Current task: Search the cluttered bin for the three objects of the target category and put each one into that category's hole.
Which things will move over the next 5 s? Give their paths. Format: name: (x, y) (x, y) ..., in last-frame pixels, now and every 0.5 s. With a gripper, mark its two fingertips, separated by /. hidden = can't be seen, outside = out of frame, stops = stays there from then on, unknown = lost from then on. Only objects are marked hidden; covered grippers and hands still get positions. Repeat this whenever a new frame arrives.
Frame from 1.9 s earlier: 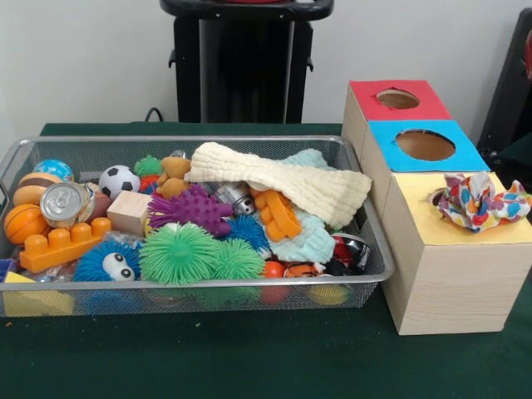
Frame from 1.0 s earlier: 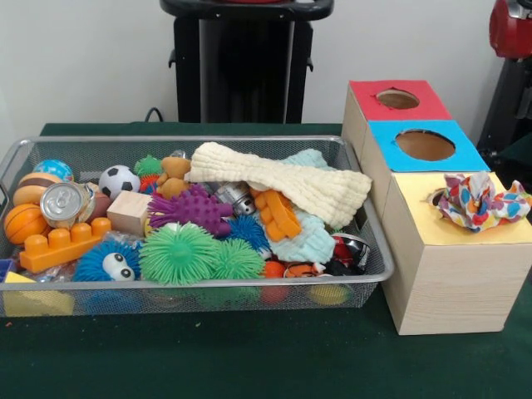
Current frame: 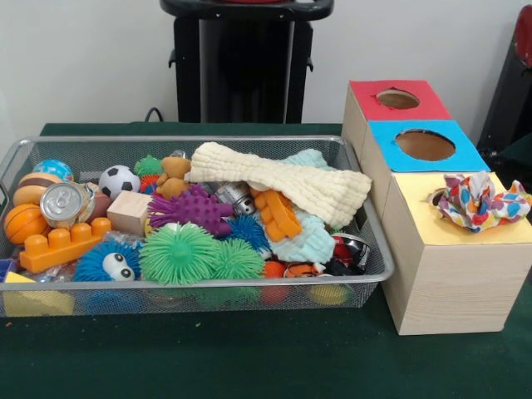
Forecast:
gripper: outside outside outside outside (530, 177)/(530, 177) outside outside (528, 196)/(528, 196) (514, 202)/(514, 202) (516, 217)/(516, 217) (517, 224)/(517, 224)

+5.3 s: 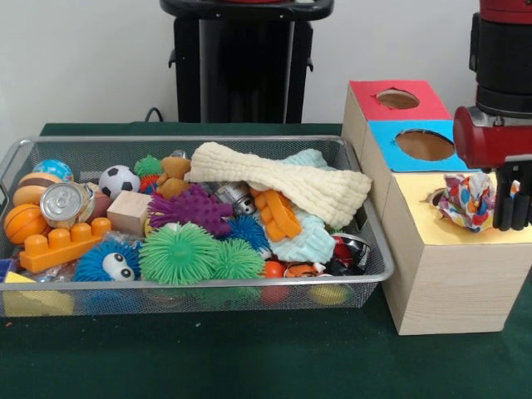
gripper: (506, 229)/(506, 229) (496, 230)/(496, 230) (512, 224)/(512, 224) (529, 216)/(529, 216) (529, 215)/(529, 215) (530, 217)/(530, 217) (526, 220)/(526, 220) (514, 225)/(514, 225) (510, 227)/(510, 227) (509, 232)/(509, 232) (503, 232)/(503, 232)

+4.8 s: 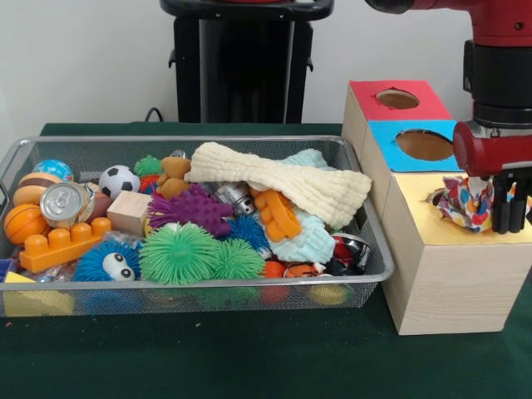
crumpled polka-dot wrapping paper: (480, 203) (480, 203) (480, 203) (480, 203) (481, 202) (482, 200) (484, 198) (475, 195) (464, 191) stops
gripper: (504, 232)/(504, 232) (503, 232)/(503, 232) (501, 232)/(501, 232) (500, 232)/(500, 232) (499, 231)/(499, 231) (510, 227)/(510, 227) (519, 224)/(519, 224) (493, 220)/(493, 220) (457, 225)/(457, 225) stops

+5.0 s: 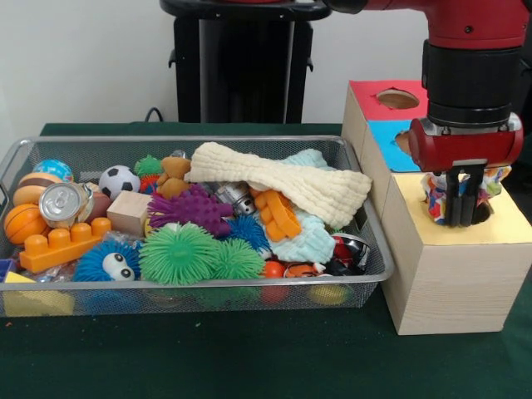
crumpled polka-dot wrapping paper: (463, 191) (467, 189) (470, 187) (470, 190) (469, 197) (469, 205) (469, 206) (469, 205) stops
gripper: (457, 224)/(457, 224) (467, 218)/(467, 218) (471, 218)/(471, 218) (469, 222)/(469, 222) (458, 242)/(458, 242) (455, 249)/(455, 249) (455, 248)/(455, 248) (459, 239)/(459, 239) (457, 227)/(457, 227) (458, 219)/(458, 219) (460, 206)/(460, 206)

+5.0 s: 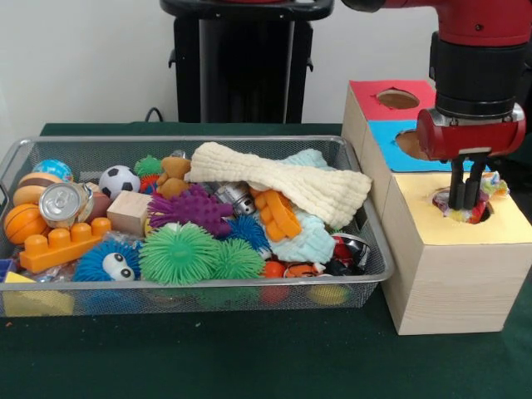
gripper: (460, 207)/(460, 207) (471, 193)/(471, 193) (481, 187)/(481, 187) (482, 186)/(482, 186) (490, 172)/(490, 172) (497, 157)/(497, 157) (485, 159)/(485, 159) (483, 162)/(483, 162) (473, 174)/(473, 174) (470, 187)/(470, 187) (471, 187)/(471, 187)

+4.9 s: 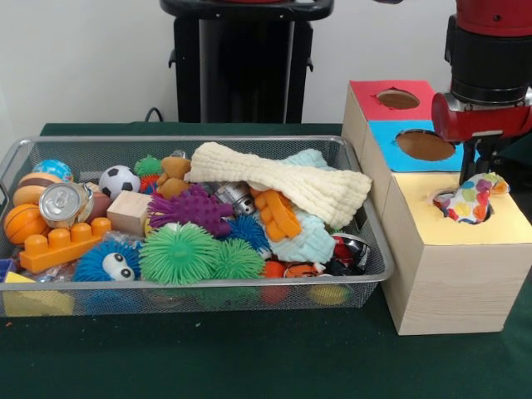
gripper: (470, 187)/(470, 187) (473, 186)/(473, 186) (464, 186)/(464, 186) (448, 188)/(448, 188) (449, 189)/(449, 189) (450, 190)/(450, 190) (430, 184)/(430, 184) (426, 175)/(426, 175) (438, 164)/(438, 164) (431, 156)/(431, 156) (388, 133)/(388, 133)

